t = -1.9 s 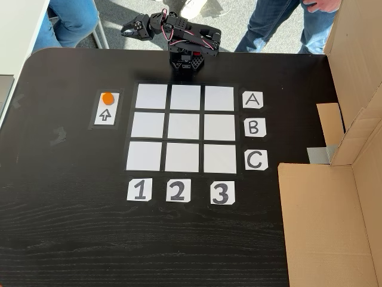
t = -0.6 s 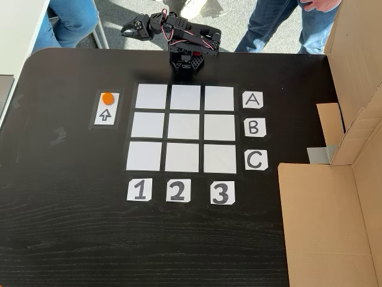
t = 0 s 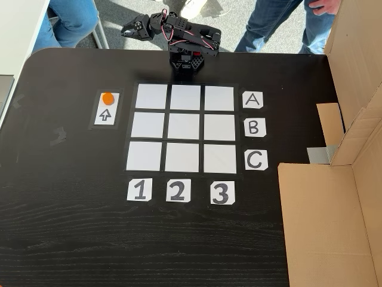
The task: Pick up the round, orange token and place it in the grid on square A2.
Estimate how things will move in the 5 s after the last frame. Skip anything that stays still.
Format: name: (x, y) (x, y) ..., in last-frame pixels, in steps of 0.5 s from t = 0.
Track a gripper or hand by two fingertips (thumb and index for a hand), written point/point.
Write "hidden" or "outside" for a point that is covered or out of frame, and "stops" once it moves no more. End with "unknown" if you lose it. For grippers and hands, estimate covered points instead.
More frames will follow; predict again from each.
round orange token: (108, 99) (108, 99) (108, 99) (108, 99) (108, 99) (108, 99) (108, 99) (108, 99) (109, 98) (108, 96) (106, 91)
human hand: (309, 6)/(314, 13) (313, 5)/(319, 12) (308, 1)/(313, 8) (305, 1)/(314, 3) outside outside outside outside outside outside outside
gripper: (121, 34)/(121, 34) (121, 38)/(121, 38) (120, 40)/(108, 33) (112, 51)/(96, 46) (113, 70)/(93, 70) (114, 83)/(95, 86) (118, 92)/(100, 97) (115, 97)/(96, 102) (115, 99)/(108, 101) (115, 99)/(108, 101) (110, 92)/(103, 94)

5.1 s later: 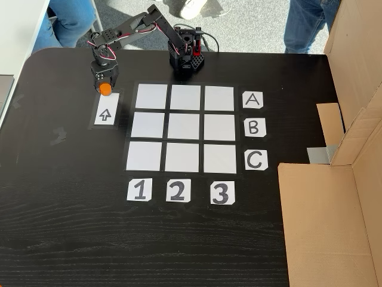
round orange token: (106, 89) (110, 83) (136, 88) (158, 90) (170, 88) (176, 88) (180, 91) stops
gripper: (111, 90)/(104, 92) (115, 82)/(109, 86) (136, 87)/(135, 92) (161, 91)/(163, 97) (170, 86)/(175, 91) (172, 89)/(178, 92) (177, 93)/(183, 96) (176, 92)/(189, 99) (170, 94)/(188, 106) (147, 92)/(158, 98) (125, 69)/(127, 67)

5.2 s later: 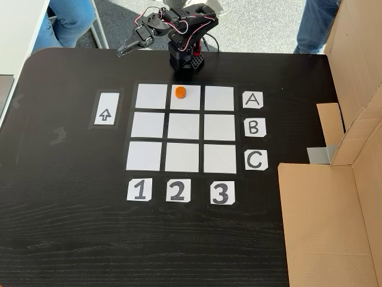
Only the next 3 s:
gripper: (117, 56)/(117, 54) (109, 36)/(109, 36) (116, 35)/(116, 35) (120, 35)/(120, 35) stops

